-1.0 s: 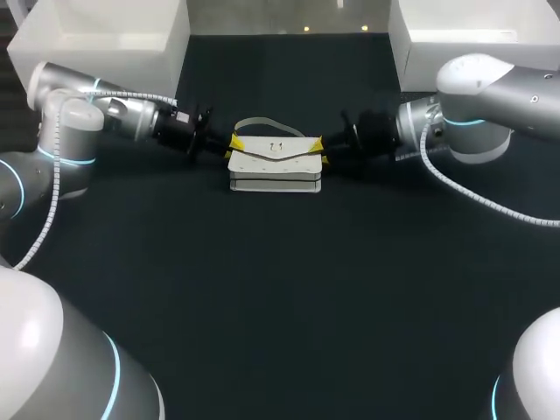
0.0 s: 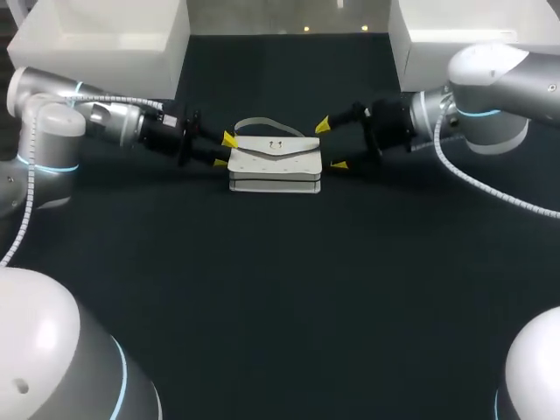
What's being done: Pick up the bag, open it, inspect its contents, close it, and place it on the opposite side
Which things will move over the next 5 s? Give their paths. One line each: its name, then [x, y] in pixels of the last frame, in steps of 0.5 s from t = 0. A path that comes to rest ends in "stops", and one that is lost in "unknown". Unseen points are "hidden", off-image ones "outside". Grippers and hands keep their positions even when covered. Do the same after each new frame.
white handbag: [275, 161] [275, 161] [276, 161] [268, 161] [237, 161] [210, 162] [184, 162] [158, 156] [136, 143] [121, 132] [103, 129]
robot's left gripper: [228, 151] [231, 156] [231, 154] [224, 153] [193, 153] [165, 155] [139, 155] [113, 146] [93, 134] [77, 125] [58, 125]
robot's right gripper: [330, 147] [343, 141] [348, 142] [360, 140] [394, 128] [395, 128] [418, 117] [429, 112] stops

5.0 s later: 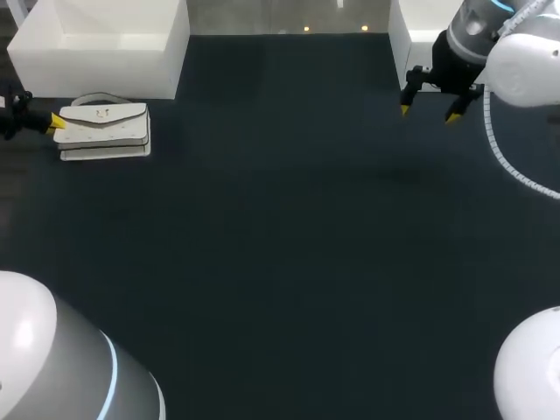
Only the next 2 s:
white handbag: [103, 129] [91, 125] stops
robot's left gripper: [58, 125] [46, 123] [49, 117] [41, 120] [40, 115]

